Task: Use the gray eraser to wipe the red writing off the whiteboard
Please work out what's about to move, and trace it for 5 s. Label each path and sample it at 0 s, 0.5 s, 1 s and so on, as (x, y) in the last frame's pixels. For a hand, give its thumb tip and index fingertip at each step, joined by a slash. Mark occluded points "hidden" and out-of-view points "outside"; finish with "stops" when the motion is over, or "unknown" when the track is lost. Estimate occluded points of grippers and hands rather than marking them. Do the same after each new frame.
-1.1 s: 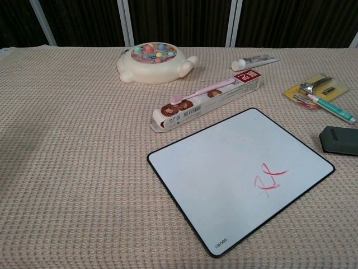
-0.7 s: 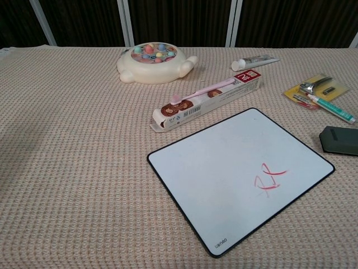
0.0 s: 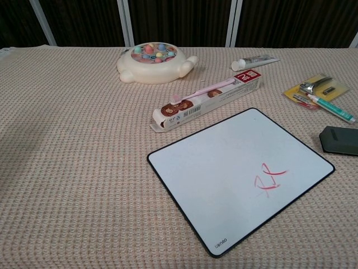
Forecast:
gray eraser: (351, 141) (351, 141) (351, 141) (351, 141) (351, 141) (349, 141) (333, 124) (287, 133) (263, 147) (267, 168) (265, 183)
right robot hand: outside outside outside (357, 137)/(345, 108) (357, 149)/(343, 124) (357, 149)/(343, 131) (340, 133)/(326, 115) (293, 142)/(279, 124) (269, 156)/(256, 137) (272, 178)/(256, 156) (274, 194)/(253, 171)

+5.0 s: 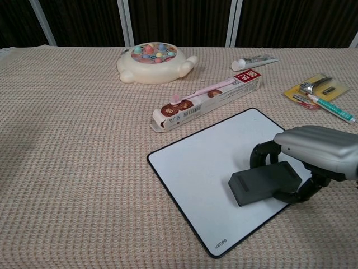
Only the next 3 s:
gray eraser: (265, 183) (273, 163) (308, 133) (352, 118) (356, 136) stops
right robot hand: (274, 194)/(253, 171) (279, 174)/(262, 152) (314, 143)/(299, 123) (357, 128)/(346, 109) (357, 142)/(354, 119) outside outside

